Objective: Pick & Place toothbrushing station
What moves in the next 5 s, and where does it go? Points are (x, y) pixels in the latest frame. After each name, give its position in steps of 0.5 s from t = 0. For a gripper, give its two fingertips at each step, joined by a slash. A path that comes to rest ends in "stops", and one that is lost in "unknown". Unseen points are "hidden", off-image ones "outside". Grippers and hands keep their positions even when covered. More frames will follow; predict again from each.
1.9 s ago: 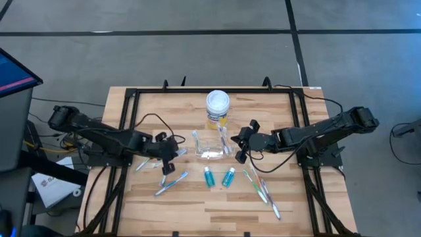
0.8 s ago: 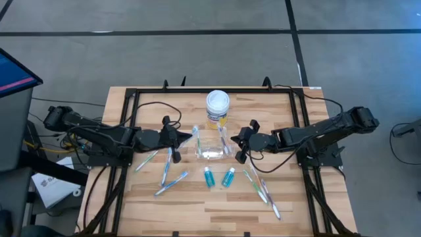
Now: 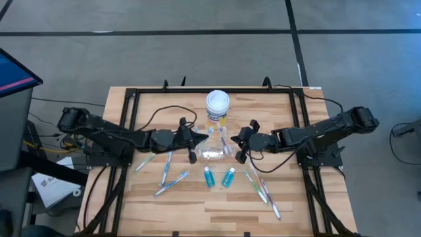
robot's left gripper: (208, 135)/(208, 135) (212, 137)/(212, 137) (202, 134)/(202, 134) (203, 136)/(203, 136) (203, 138)/(203, 138) (203, 139)/(203, 139) (203, 140)/(204, 143) (195, 138)/(196, 141) (191, 145)/(192, 148) (191, 148)/(192, 151) (191, 148)/(192, 151)
robot's right gripper: (231, 138)/(231, 138) (231, 138)/(231, 138) (231, 138)/(231, 138) (231, 138)/(231, 138) (231, 138)/(231, 138) (231, 138)/(231, 138) (231, 138)/(231, 138) (231, 138)/(231, 138) (231, 140)/(231, 140) (232, 166)/(232, 166) (234, 170)/(234, 170)

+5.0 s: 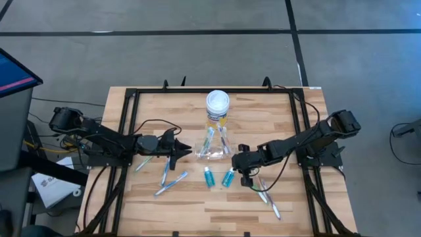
robot's right gripper: (234, 170)/(234, 170) (236, 172)/(236, 168) (235, 171)/(234, 163) (233, 173)/(232, 165) (232, 175)/(232, 167) (228, 180)/(232, 174) (224, 178)/(231, 174) (222, 182)/(229, 179) stops

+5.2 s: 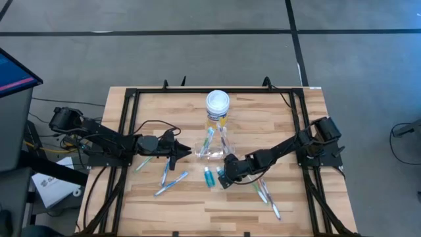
small blue mouthwash bottle: (222, 175) (213, 170) (203, 166) (197, 161) (195, 159) (195, 157) (194, 156) (194, 156) (194, 155) (195, 152) (202, 148)
robot's left gripper: (191, 149)/(192, 152) (192, 149)/(192, 153) (193, 150)/(192, 154) (192, 149)/(192, 152) (192, 149)/(191, 153) (193, 145)/(191, 153) (193, 145)/(191, 152) (192, 146)/(191, 150) (192, 147)/(192, 150) (193, 144)/(192, 148) (199, 139)/(199, 143)
robot's right gripper: (223, 180)/(225, 178) (215, 178)/(216, 177) (204, 170)/(205, 168) (198, 166)/(199, 164) (197, 163)/(198, 160) (195, 162)/(196, 160) (194, 159)/(195, 156) (194, 159)/(195, 156) (197, 163)/(199, 156) (206, 160)/(208, 153) (214, 157)/(216, 151)

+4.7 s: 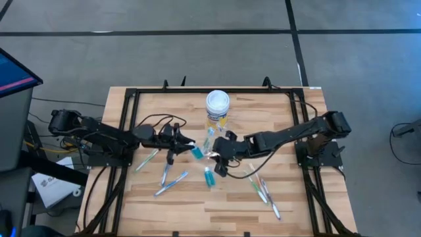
small blue mouthwash bottle: (196, 151) (205, 146) (214, 145) (213, 145) (212, 148) (212, 149) stops
robot's left gripper: (195, 143)/(195, 146) (205, 138)/(205, 141) (215, 138)/(215, 141) (214, 138)/(215, 142) (214, 142)/(215, 146) (214, 144)/(215, 148) (214, 146)/(215, 149) (214, 145)/(215, 150) (215, 145)/(216, 150) (215, 152)/(215, 158) (207, 176)/(205, 181)
robot's right gripper: (211, 157)/(213, 151) (216, 155)/(218, 150) (226, 151)/(228, 146) stops

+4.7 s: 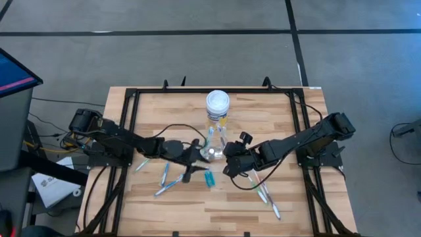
small blue mouthwash bottle: (209, 177) (209, 177) (209, 177) (209, 177) (209, 177) (210, 178) (209, 178) (208, 179) (206, 179) (201, 180) (199, 180)
robot's left gripper: (210, 163)/(209, 169) (207, 177)/(205, 182) (212, 178)/(209, 183) (211, 177)/(208, 181) (210, 177)/(206, 181) (212, 176)/(207, 182) (210, 178)/(205, 184) (208, 179)/(205, 184) (206, 178)/(203, 184) (201, 177)/(199, 183) (201, 179)/(200, 183)

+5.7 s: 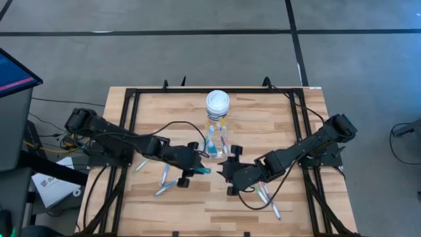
small blue mouthwash bottle: (201, 170) (202, 167) (204, 167) (206, 167) (208, 167) (208, 167) (211, 168) (216, 161) (219, 156) stops
robot's left gripper: (204, 169)/(203, 174) (205, 166)/(205, 170) (209, 164)/(208, 169) (211, 167)/(210, 171) (211, 167)/(210, 171) (212, 166)/(210, 172) (207, 160)/(205, 167) (197, 151)/(196, 158) (198, 147)/(197, 154) (205, 147)/(204, 154) (206, 147)/(205, 154)
robot's right gripper: (217, 170)/(218, 164) (214, 171)/(215, 164) (214, 173)/(214, 162) (213, 170)/(214, 161) (212, 169)/(212, 165) (214, 171)/(214, 168) (215, 170)/(215, 167) (220, 161)/(220, 157) (227, 157)/(227, 153) stops

